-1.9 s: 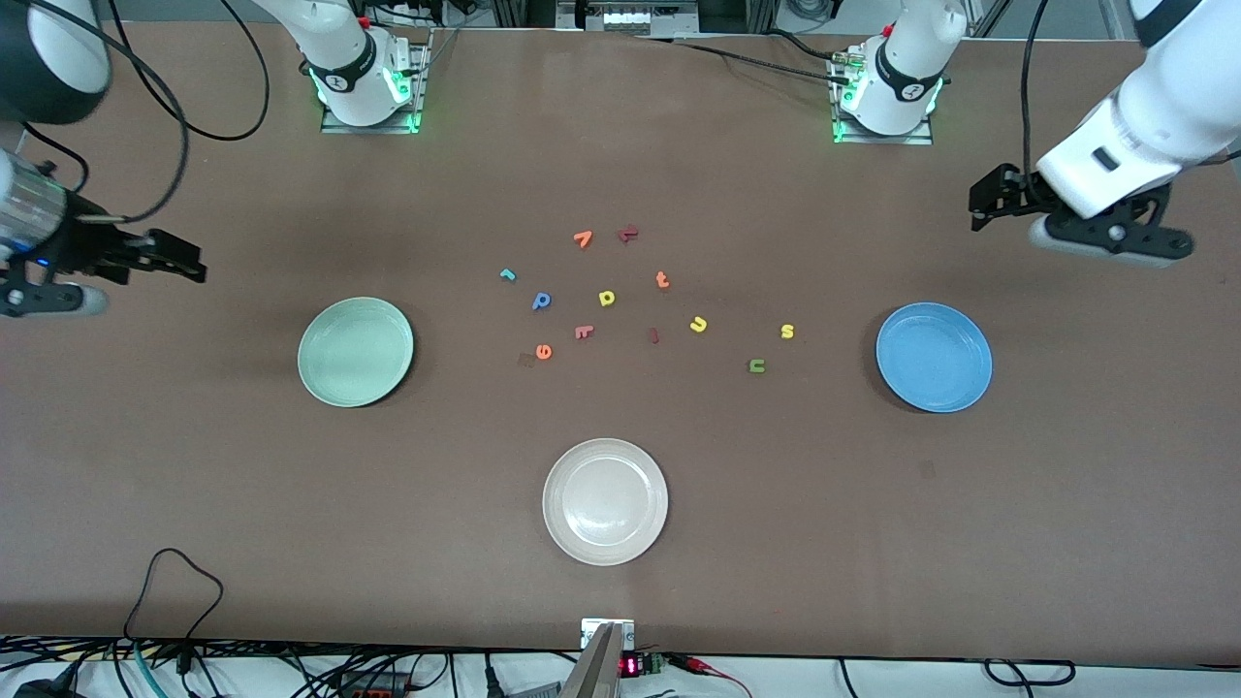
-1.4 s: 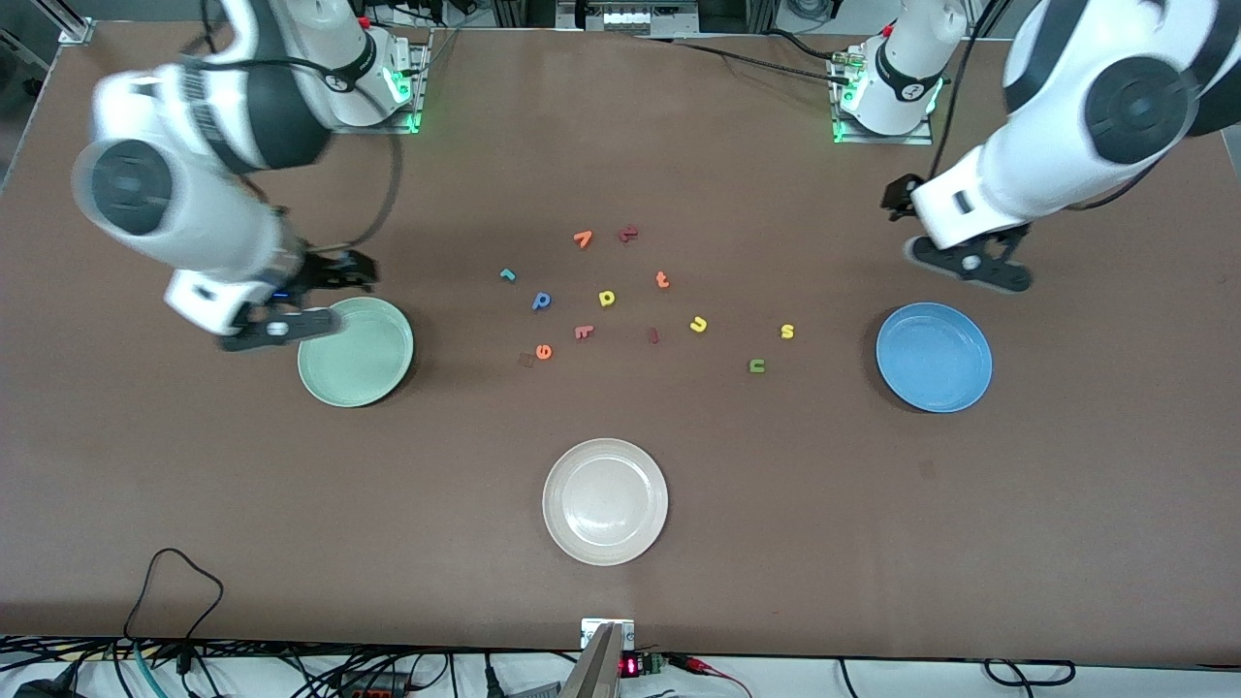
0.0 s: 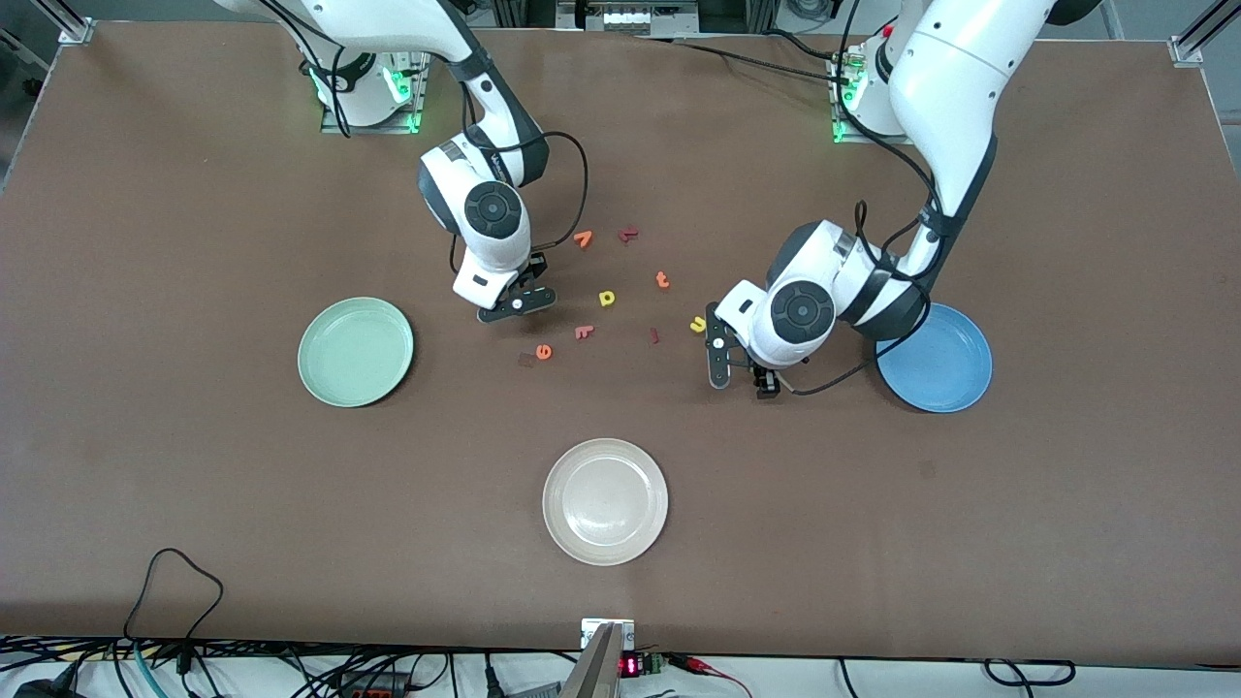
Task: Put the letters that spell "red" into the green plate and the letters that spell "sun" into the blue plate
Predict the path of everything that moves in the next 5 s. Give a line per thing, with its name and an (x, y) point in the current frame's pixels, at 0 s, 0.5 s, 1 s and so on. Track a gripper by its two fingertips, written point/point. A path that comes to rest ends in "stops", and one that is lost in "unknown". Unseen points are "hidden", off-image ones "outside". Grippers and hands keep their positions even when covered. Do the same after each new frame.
robot's left gripper: (755, 330)/(760, 379) (761, 353)/(762, 384) (758, 357)/(759, 380) (758, 362)/(758, 376) (842, 367)/(846, 381) (921, 353)/(930, 364) (914, 333)/(931, 350) (862, 314)/(906, 343) (771, 308)/(820, 321) (772, 314)/(810, 323) (774, 317)/(804, 324)

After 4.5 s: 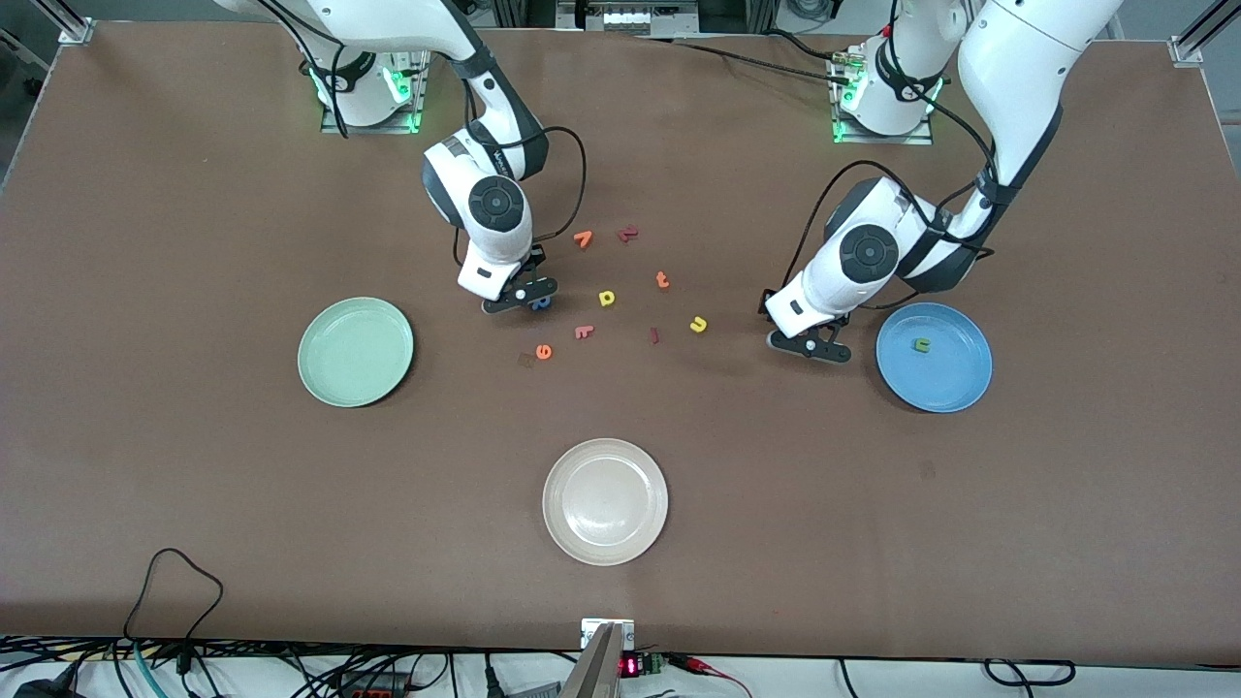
robot's left gripper: (772, 314)/(810, 323) (774, 317)/(804, 324) (779, 322)/(800, 327) (787, 329)/(798, 332) (837, 324)/(850, 327) (905, 338)/(918, 340) (887, 342)/(915, 347) (815, 331)/(867, 347) (734, 307)/(775, 337) (719, 302)/(733, 348) (706, 309)/(708, 345)
robot's right gripper: (501, 281)/(514, 276) (507, 279)/(512, 278) (501, 276)/(507, 274) (345, 322)/(352, 322) (346, 341)/(352, 341) (342, 355)/(360, 356) (378, 326)/(433, 323) (484, 302)/(500, 300) (513, 338)/(528, 338) (523, 360)/(543, 360) (533, 360)/(554, 360)

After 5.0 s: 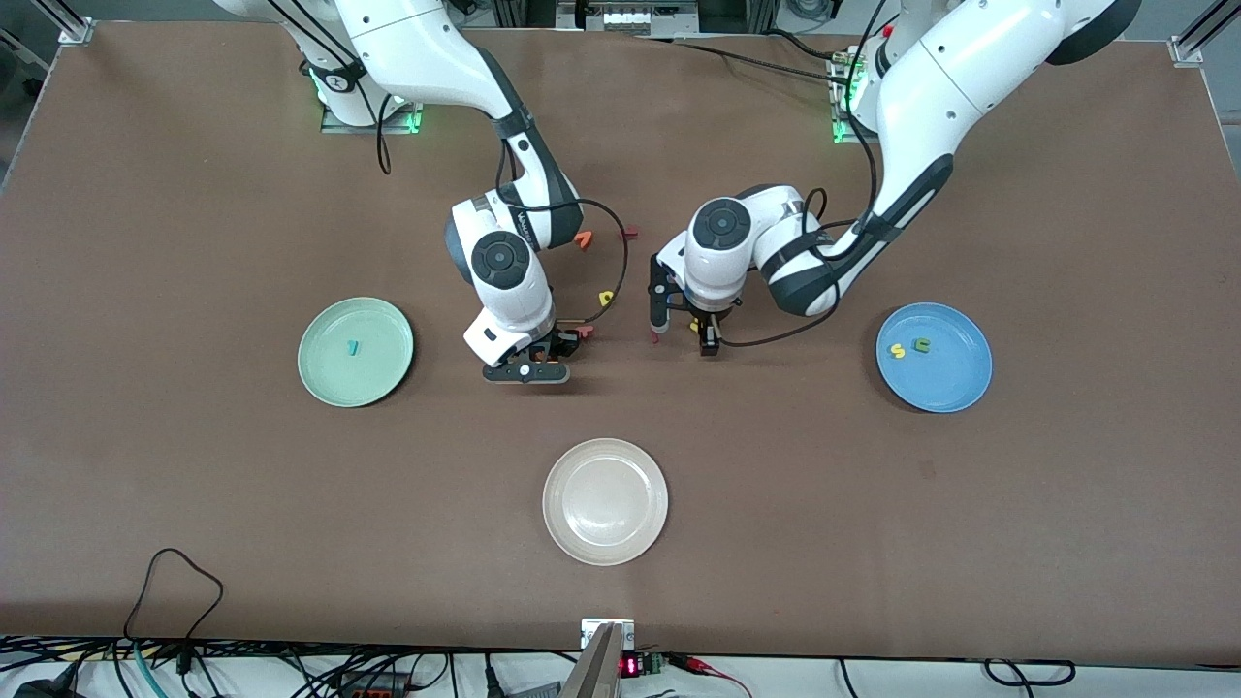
orange letter e: hidden hidden hidden hidden hidden (432, 372) (407, 368) (382, 363) (361, 359) stops
yellow letter n: (698, 324) (699, 326) (700, 328) (756, 339) hidden hidden hidden hidden (962, 368) stops
robot's left gripper: (706, 309)/(708, 345) (697, 311)/(695, 342) (695, 326)/(694, 338) (750, 334)/(752, 347) (914, 351)/(923, 364) (954, 339)/(972, 363) (940, 325)/(981, 368) (914, 284)/(967, 320) (949, 258)/(1017, 279) (997, 285)/(1071, 292) (1002, 245)/(1075, 242)
robot's right gripper: (533, 360)/(554, 360) (534, 357)/(556, 356) (533, 354)/(555, 352) (534, 353)/(552, 352) (537, 355)/(552, 354) (427, 367)/(443, 368) (372, 353)/(388, 354) (346, 351)/(374, 352) (409, 324)/(452, 317) (508, 294)/(529, 291) (528, 310)/(553, 309)

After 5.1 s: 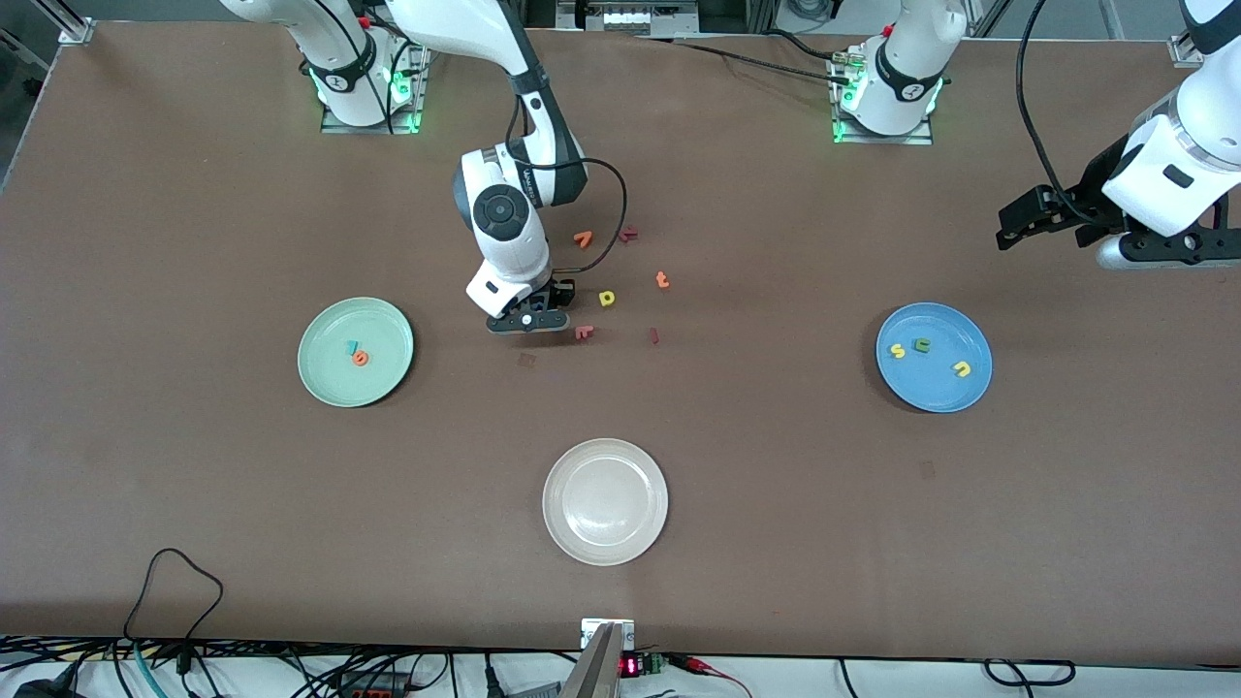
robot's right gripper: (528, 312)/(553, 310) (532, 308)/(558, 306) (534, 308)/(558, 306) (546, 307)/(548, 307) (546, 306)/(548, 306) (539, 306)/(555, 305) (538, 294)/(558, 292) (539, 289)/(559, 287) (538, 287)/(558, 285) (540, 279)/(555, 278) (533, 287)/(547, 286)

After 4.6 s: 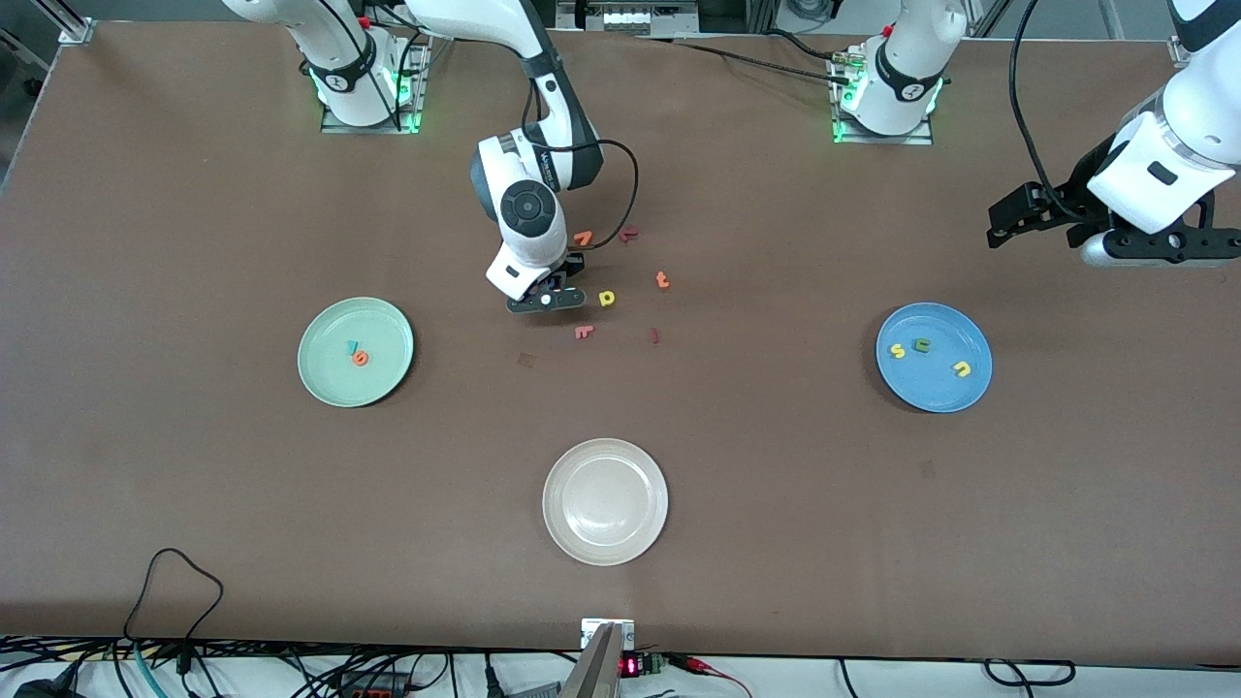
robot's right gripper: (540, 280)/(555, 278) (529, 291)/(543, 290) (422, 329)/(439, 330) (336, 345)/(353, 346) (362, 352)/(379, 352) (339, 359)/(385, 362) (275, 369)/(336, 371) (174, 356)/(241, 353) (62, 309)/(132, 307) (58, 276)/(131, 279) (70, 238)/(142, 240)

